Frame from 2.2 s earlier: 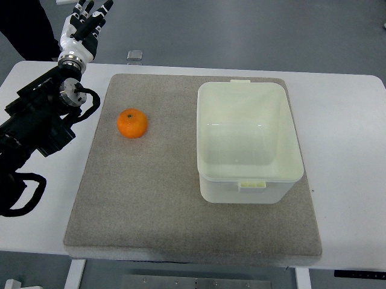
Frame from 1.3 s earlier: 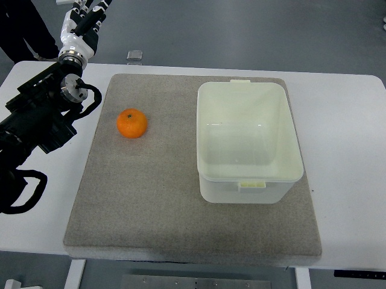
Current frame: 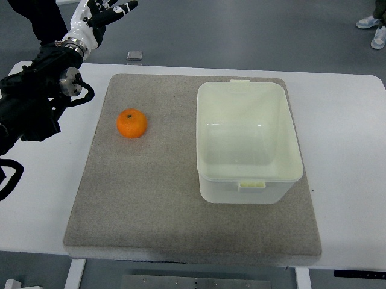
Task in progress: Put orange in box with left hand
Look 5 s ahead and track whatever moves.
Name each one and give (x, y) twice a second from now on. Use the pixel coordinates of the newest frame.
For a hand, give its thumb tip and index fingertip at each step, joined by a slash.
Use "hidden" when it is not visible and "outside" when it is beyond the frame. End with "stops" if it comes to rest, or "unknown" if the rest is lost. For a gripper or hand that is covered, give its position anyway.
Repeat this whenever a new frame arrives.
orange: (132, 123) (132, 123) (132, 123) (132, 123) (132, 123) (132, 123) (132, 123) (131, 123) (128, 125) (127, 125) (129, 115)
left robot hand: (137, 3)/(116, 0) (165, 47)/(158, 4) (152, 81)/(173, 35) (124, 107)/(163, 72) (110, 123)/(154, 96) (109, 134)/(151, 108) (105, 141)/(146, 116) (109, 139)/(148, 114) (115, 140)/(147, 120) (116, 140)/(145, 122) (119, 130)/(147, 112)

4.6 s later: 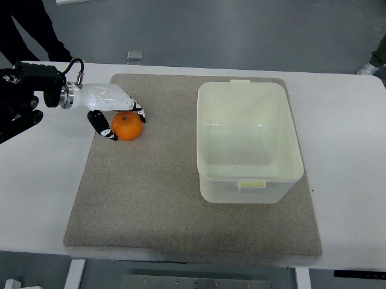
orange: (127, 125) (130, 112) (158, 79) (191, 58) (231, 69) (255, 86) (256, 115) (260, 154) (259, 155) stops
left robot hand: (116, 140)/(145, 122) (120, 127)/(148, 109) (147, 96)/(177, 74) (179, 77)/(212, 54) (217, 88)/(255, 66) (239, 104)/(282, 84) (237, 112)/(287, 85) (221, 110)/(281, 74) (188, 91)/(236, 51) (154, 73)/(192, 29) (139, 51)/(153, 12)

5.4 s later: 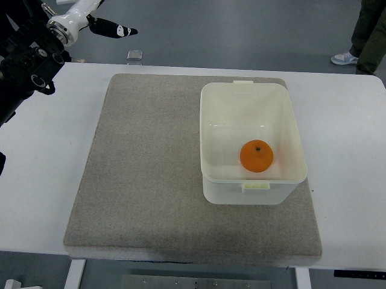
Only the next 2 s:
left robot hand: (137, 32)/(124, 0) (118, 19)/(99, 11) (117, 19)/(97, 12) (116, 18)/(95, 13) (115, 17)/(92, 14)

